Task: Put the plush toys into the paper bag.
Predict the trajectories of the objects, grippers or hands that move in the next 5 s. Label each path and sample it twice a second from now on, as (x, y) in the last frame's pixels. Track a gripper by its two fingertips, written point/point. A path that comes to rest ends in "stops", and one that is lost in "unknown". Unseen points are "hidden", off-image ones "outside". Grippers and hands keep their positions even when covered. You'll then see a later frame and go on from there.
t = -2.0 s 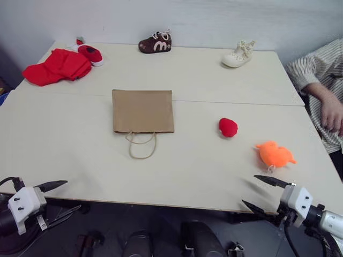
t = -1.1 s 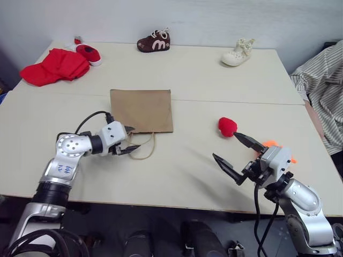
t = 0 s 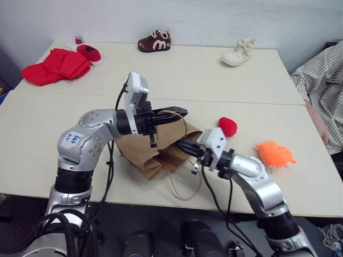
brown paper bag: (158, 146) (160, 137) (160, 140) (163, 142) (161, 142) (159, 141) (159, 141) (162, 138) stops
orange plush toy: (275, 155) (275, 155) (275, 155) (275, 155) (263, 153) (248, 150) (206, 147) (178, 145) (171, 144) (169, 144) (168, 143)
left gripper: (188, 111)/(187, 114) (179, 70)/(180, 72) (177, 82)/(177, 85) (182, 93)/(183, 95) (180, 93)/(180, 95) (179, 92)/(179, 94) (183, 90)/(184, 92) (189, 88)/(190, 90) (189, 86)/(189, 88) (187, 86)/(188, 88) (185, 86)/(186, 88)
right gripper: (176, 141)/(175, 143) (168, 151)/(167, 153) (173, 148)/(172, 153) (271, 147)/(250, 164) (286, 159)/(266, 172) (258, 150)/(248, 161) (209, 142)/(205, 153) (175, 138)/(171, 147) (179, 130)/(171, 143) (213, 122)/(200, 136) (247, 114)/(229, 128)

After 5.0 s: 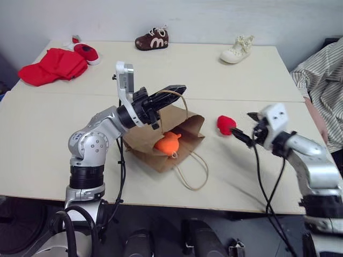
brown paper bag: (163, 138) (163, 137) (162, 135) (162, 133) (163, 133) (162, 133) (169, 126) (168, 129) (168, 131) stops
orange plush toy: (168, 143) (167, 142) (166, 141) (163, 139) (161, 138) (159, 138) (165, 132) (165, 134) (166, 137) stops
red plush toy: (228, 127) (212, 127) (193, 128) (177, 128) (180, 133) (178, 135) (185, 124) (181, 124) (177, 125) (176, 125) (174, 124)
left gripper: (185, 86)/(186, 88) (187, 87)/(187, 89) (188, 88)/(189, 90) (188, 88)/(188, 90) (183, 85)/(184, 87) (184, 85)/(185, 87) (177, 77)/(178, 79) (156, 88)/(160, 97) (135, 99)/(143, 116) (129, 109)/(137, 125) (124, 113)/(131, 131)
right gripper: (247, 114)/(229, 128) (218, 116)/(204, 128) (194, 119)/(183, 129) (177, 118)/(167, 132) (209, 146)/(200, 163) (187, 161)/(182, 166) (204, 125)/(201, 127) (220, 131)/(217, 133) (235, 137)/(234, 139) (225, 140)/(218, 150) (216, 138)/(207, 154)

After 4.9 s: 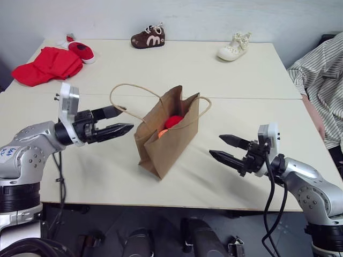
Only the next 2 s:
brown paper bag: (168, 132) (168, 132) (169, 132) (170, 131) (170, 146)
left gripper: (126, 108)/(134, 126) (113, 134)/(121, 152) (143, 134)/(158, 152) (153, 133)/(163, 140) (147, 141)/(152, 146)
right gripper: (219, 136)/(209, 152) (203, 145)/(197, 162) (175, 148)/(173, 153) (171, 155)/(170, 157) (218, 162)/(218, 164)

